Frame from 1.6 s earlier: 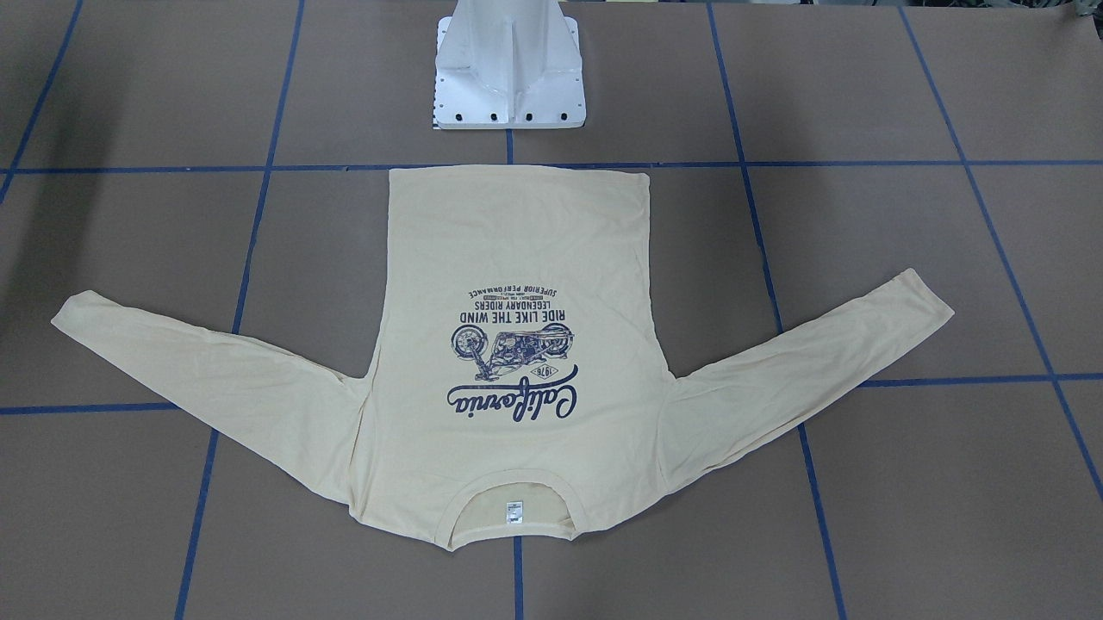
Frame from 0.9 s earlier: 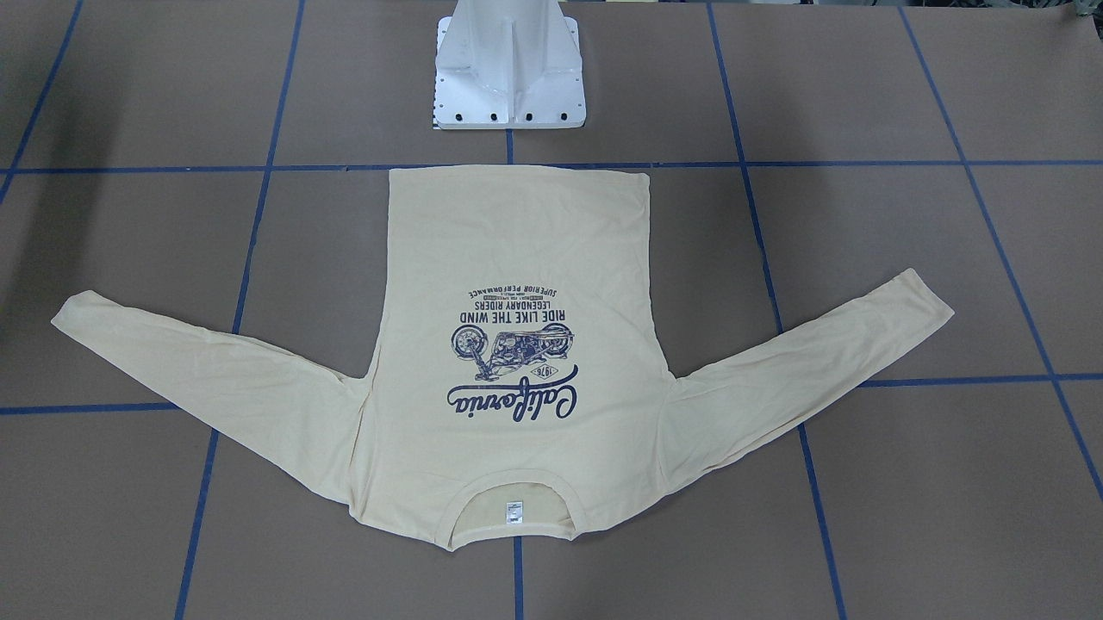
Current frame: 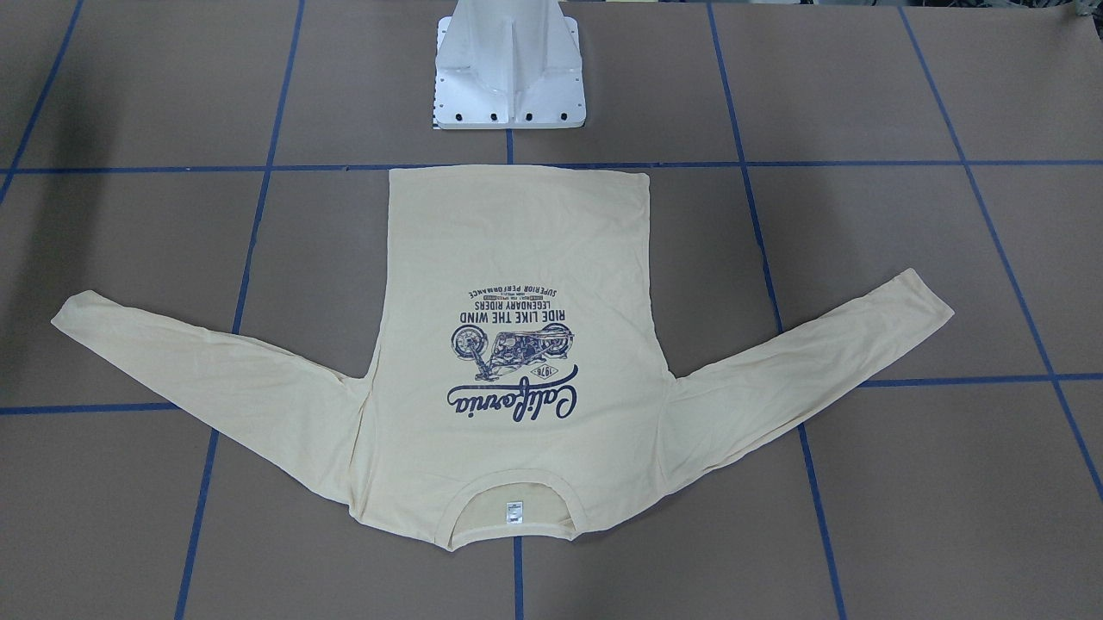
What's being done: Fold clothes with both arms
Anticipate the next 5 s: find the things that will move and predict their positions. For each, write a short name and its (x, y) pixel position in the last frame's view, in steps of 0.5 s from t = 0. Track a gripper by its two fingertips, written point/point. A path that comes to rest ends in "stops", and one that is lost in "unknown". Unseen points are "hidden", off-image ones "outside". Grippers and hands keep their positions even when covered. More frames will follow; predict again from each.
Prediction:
robot's right gripper: outside outside (1, 279)/outside (68, 304)/(14, 310) (71, 273)/(19, 278) (92, 297)/(45, 302) (94, 307)/(48, 310) (95, 312)/(55, 314) (90, 315)/(71, 316) (92, 307)/(90, 307) (113, 294)/(112, 294)

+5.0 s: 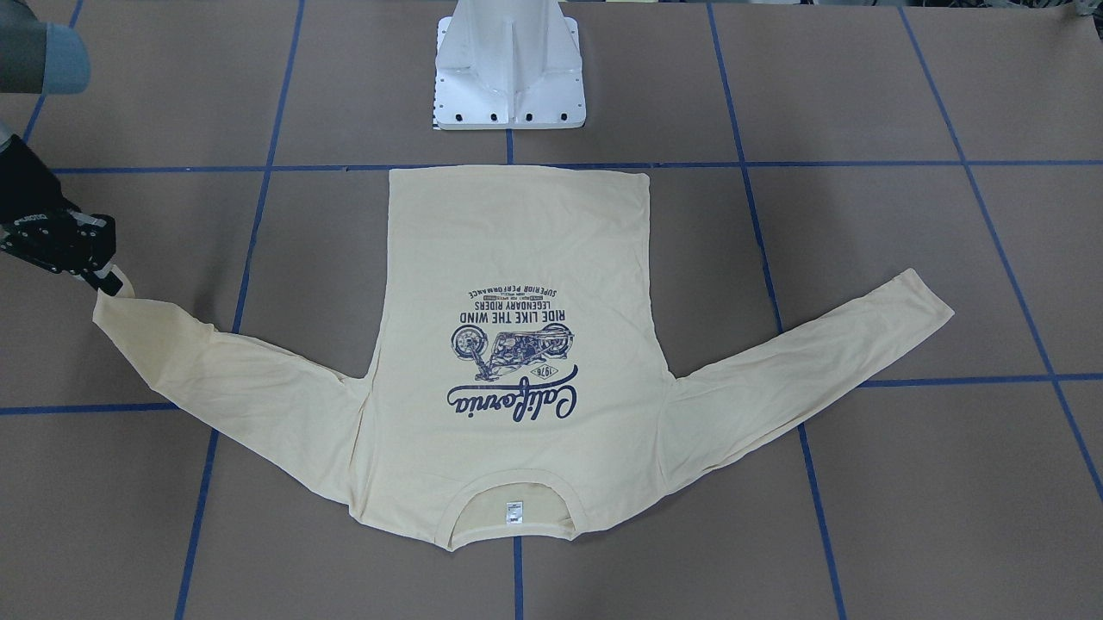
cream long-sleeve shirt: (517, 363) (529, 364) (541, 365) (547, 365) (552, 364) stops
robot's left gripper: outside outside outside outside outside outside outside outside/(1100, 230) outside/(1029, 248) (1058, 269)/(992, 255) (1026, 289)/(968, 280)
robot's right gripper: (116, 294)/(114, 294) (242, 296)/(240, 296) (434, 330)/(432, 330) (602, 380)/(600, 380) (668, 351)/(666, 351) (687, 349)/(673, 350) (728, 344)/(662, 345) (643, 366)/(567, 364) (404, 365)/(321, 373) (174, 325)/(82, 344) (88, 300)/outside

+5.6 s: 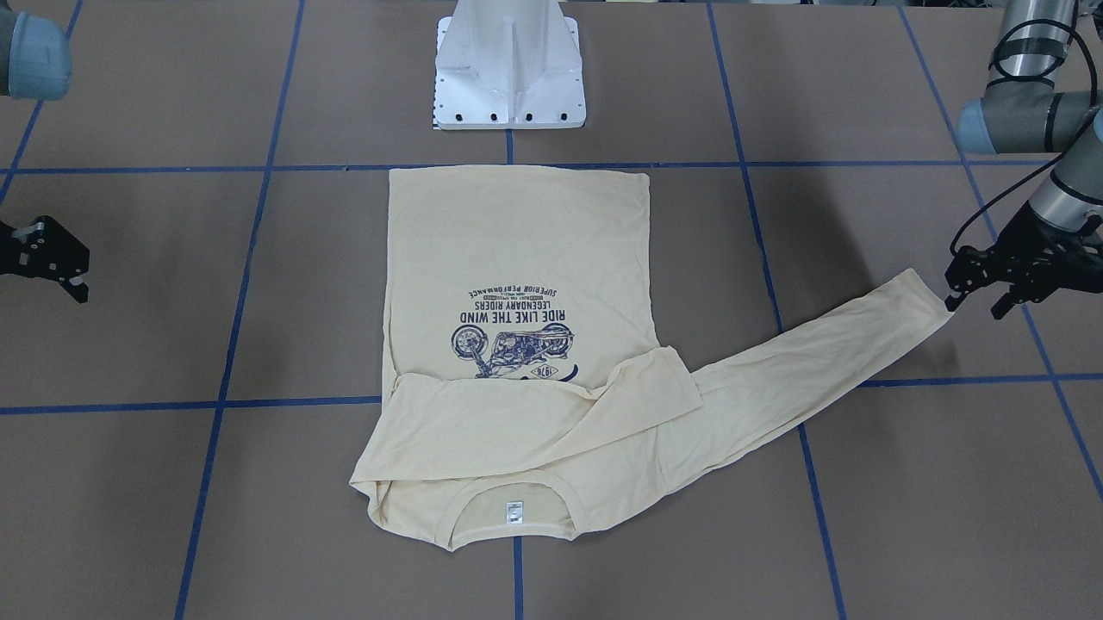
cream long-sleeve shirt: (557, 363) (557, 363) (557, 363) (557, 363) (557, 363) (557, 363) (556, 363) (554, 363) (549, 364) (536, 365) (528, 365)
robot's left gripper: (994, 316)/(950, 309) (973, 317)/(936, 310) (962, 316)/(929, 309) (961, 316)/(930, 310) (960, 318)/(931, 312) (957, 318)/(933, 314) (941, 315)/(941, 315) (912, 296)/(911, 296) (839, 280)/(839, 280) (716, 273)/(716, 273) (569, 317)/(569, 317)

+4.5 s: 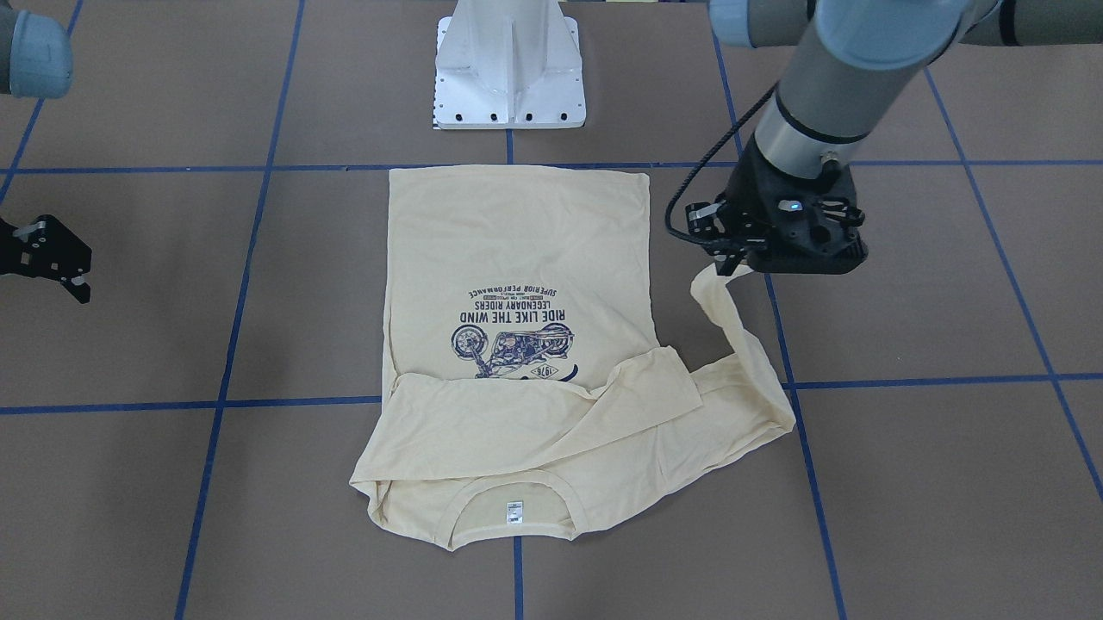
robot's left gripper: (724, 271)/(723, 271) (579, 315)/(578, 315) (447, 338)/(446, 338) (401, 353)/(401, 354) (410, 347)/(360, 359) (498, 298)/(429, 298) (629, 240)/(567, 229) (672, 208)/(614, 197) (678, 187)/(624, 181) (673, 186)/(626, 187) (656, 189)/(625, 189)
robot's right gripper: (85, 299)/outside (84, 299)/outside (85, 299)/outside (87, 298)/outside (89, 298)/outside (162, 289)/(78, 302) (276, 232)/(204, 237) (354, 171)/(291, 173) (384, 152)/(325, 152) stops

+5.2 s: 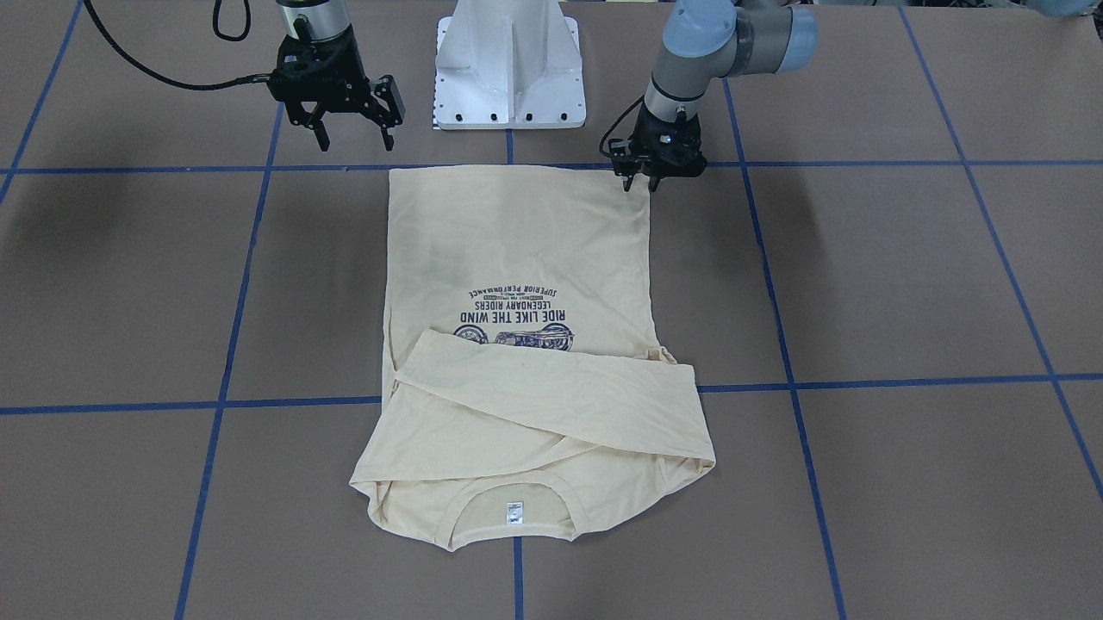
cream long-sleeve shirt: (522, 365) (522, 365) (522, 365) (522, 365) (522, 365) (522, 365) (522, 365) (522, 365) (522, 361) (523, 352) (524, 342)
robot's left gripper: (651, 190)/(626, 189) (649, 189)/(628, 188) (649, 188)/(629, 187) (644, 186)/(633, 185) (634, 174)/(633, 174) (632, 170)/(630, 170) (631, 170)/(631, 169) (631, 169)/(630, 169) (630, 169)/(630, 169) (629, 169)/(628, 169) (622, 144)/(621, 144)
robot's right gripper: (389, 150)/(330, 150) (389, 150)/(330, 150) (389, 150)/(330, 151) (388, 150)/(329, 151) (391, 155)/(333, 155) (408, 164)/(353, 165) (405, 171)/(368, 171) (406, 177)/(374, 177) (400, 178)/(386, 179) (396, 178)/(396, 178) (398, 156)/(397, 156)

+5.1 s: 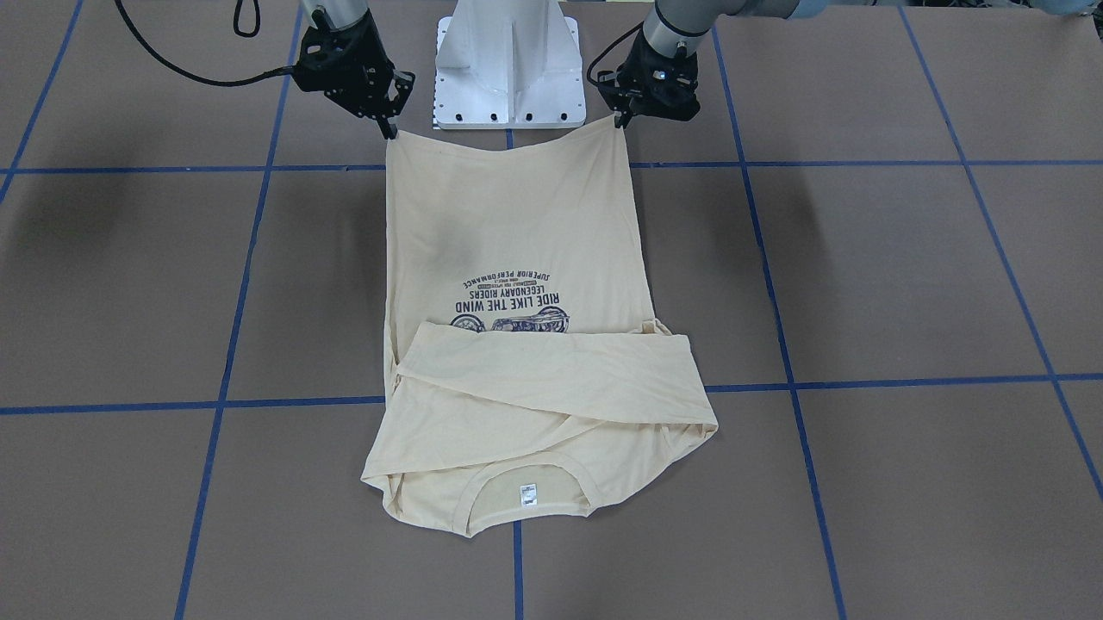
cream long-sleeve shirt: (524, 339) (511, 241) (512, 259) (515, 289) (517, 312) stops
robot's left gripper: (620, 128)/(619, 127) (622, 49)/(621, 48) (620, 89)/(619, 89) (634, 183)/(633, 183) (655, 219)/(654, 219) (653, 283)/(652, 283) (670, 327)/(669, 327) (678, 346)/(671, 347) (698, 328)/(649, 328) (721, 254)/(662, 246) (677, 215)/(625, 210)
robot's right gripper: (393, 139)/(393, 139) (370, 31)/(370, 32) (382, 102)/(381, 102) (370, 192)/(369, 192) (372, 239)/(371, 239) (382, 307)/(381, 307) (378, 357)/(377, 357) (365, 372)/(363, 372) (373, 379)/(328, 371) (349, 377)/(281, 373) (339, 378)/(270, 375)

